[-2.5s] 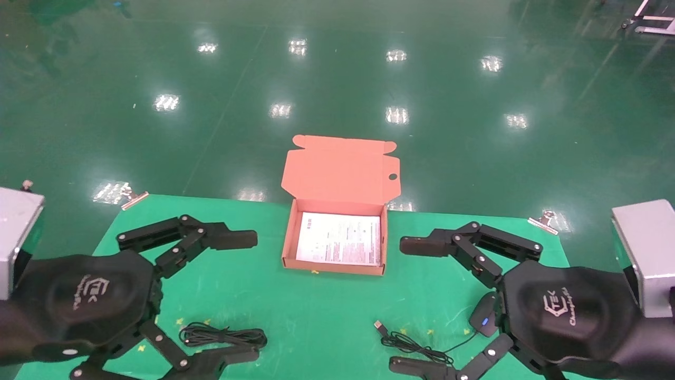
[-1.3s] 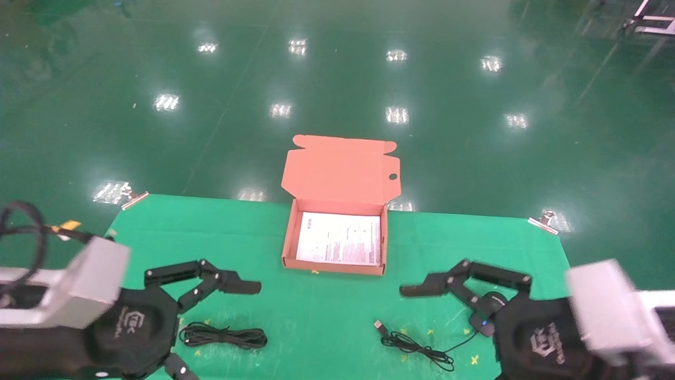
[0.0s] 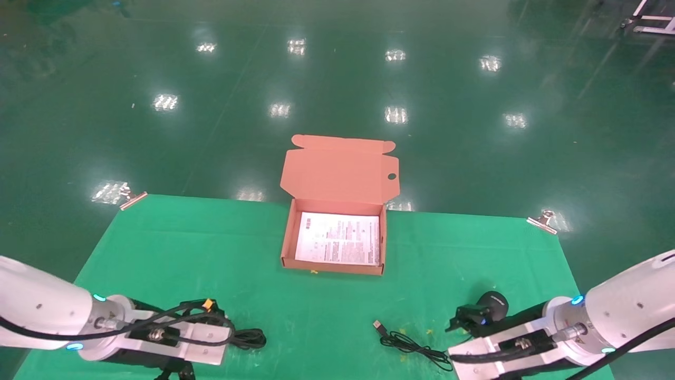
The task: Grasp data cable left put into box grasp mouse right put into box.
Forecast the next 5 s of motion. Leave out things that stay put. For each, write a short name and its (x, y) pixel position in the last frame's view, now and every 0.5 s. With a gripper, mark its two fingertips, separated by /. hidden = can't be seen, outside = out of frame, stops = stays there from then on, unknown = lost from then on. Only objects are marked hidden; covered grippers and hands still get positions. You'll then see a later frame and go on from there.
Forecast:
coiled black data cable: (223, 337) (223, 337) (223, 337) (223, 337) (223, 337) (223, 337) (224, 337) (226, 337) (216, 264) (227, 175) (246, 129)
black wired mouse: (487, 313) (487, 313) (487, 313) (487, 313) (487, 313) (487, 313) (487, 313) (487, 313) (446, 264) (380, 211) (344, 162)
robot's left gripper: outside/(226, 335) outside/(220, 338) (220, 370)/(221, 327) (220, 368)/(218, 327) (219, 367)/(217, 327) (220, 363)/(219, 332) (222, 356)/(221, 340) (220, 346)/(219, 340) (210, 264)/(209, 258) (228, 176)/(227, 170) (241, 137)/(240, 131)
robot's right gripper: outside/(455, 345) outside/(454, 344) outside/(437, 343) outside/(431, 340) outside/(433, 340) (438, 379)/(432, 345) (435, 371)/(432, 354) (436, 356)/(435, 351) (447, 247)/(447, 243) (382, 138)/(382, 134) (347, 88)/(348, 84)

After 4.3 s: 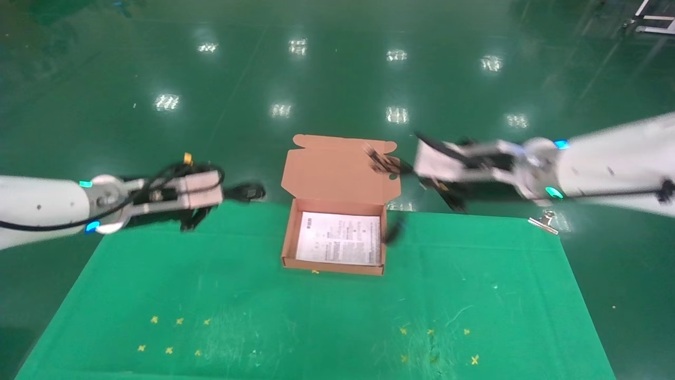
coiled black data cable: (219, 194) (238, 147) (248, 120) (216, 142) (201, 149) (199, 150) (199, 150) (199, 150) (199, 150) (243, 171) (298, 204)
black wired mouse: (394, 231) (358, 182) (334, 158) (334, 182) (327, 212) (322, 228) (320, 238) stops
robot's left gripper: (219, 204)/(218, 198) (238, 150)/(237, 144) (241, 130)/(239, 124) (210, 150)/(209, 144) (190, 158)/(188, 152) (189, 158)/(188, 153) (189, 158)/(188, 153) (189, 159)/(188, 153) (190, 159)/(189, 153) (223, 172)/(222, 167) (280, 199)/(280, 194)
robot's right gripper: (411, 176)/(412, 172) (355, 99)/(356, 94) (342, 89)/(343, 85) (336, 124)/(337, 120) (322, 159)/(323, 155) (328, 193)/(329, 189) (346, 224)/(347, 221) (341, 234)/(342, 230) (341, 237)/(342, 231) (356, 230)/(361, 215) (405, 215)/(414, 187)

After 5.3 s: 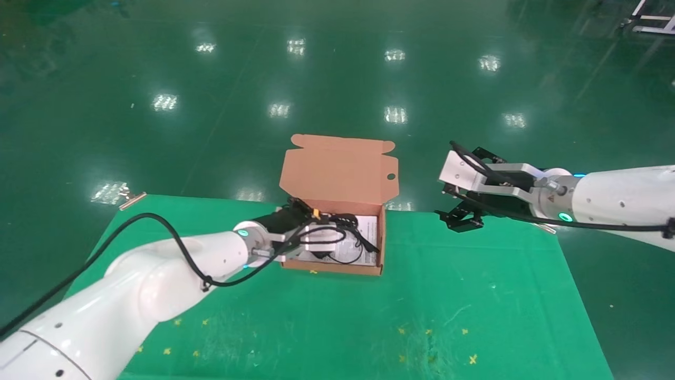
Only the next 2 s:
coiled black data cable: (324, 224) (339, 234) (338, 247) (334, 256) (333, 258)
robot's left gripper: (305, 218)/(305, 213) (328, 234)/(328, 229) (331, 235)/(331, 229) (328, 228)/(329, 216) (312, 168)/(307, 142)
robot's right gripper: (430, 212)/(442, 177) (454, 212)/(470, 171) (459, 211)/(475, 169) (461, 202)/(477, 160) (479, 160)/(496, 113)

